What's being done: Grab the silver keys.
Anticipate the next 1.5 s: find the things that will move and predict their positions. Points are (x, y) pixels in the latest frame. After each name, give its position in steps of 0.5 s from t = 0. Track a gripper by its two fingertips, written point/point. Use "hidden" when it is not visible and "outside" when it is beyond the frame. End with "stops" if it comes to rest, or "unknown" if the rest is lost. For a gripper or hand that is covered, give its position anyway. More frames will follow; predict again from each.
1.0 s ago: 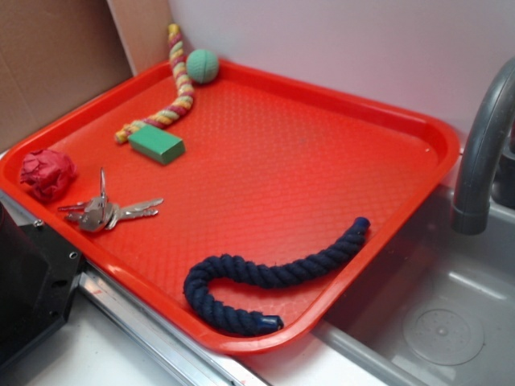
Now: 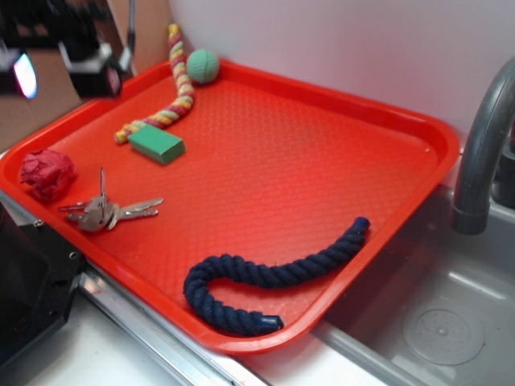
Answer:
silver keys: (106, 211) (105, 212) (105, 213) (101, 175)
black robot gripper: (29, 96)/(80, 96) (53, 148)/(83, 148) (77, 199)/(85, 200) (73, 141)/(82, 143)

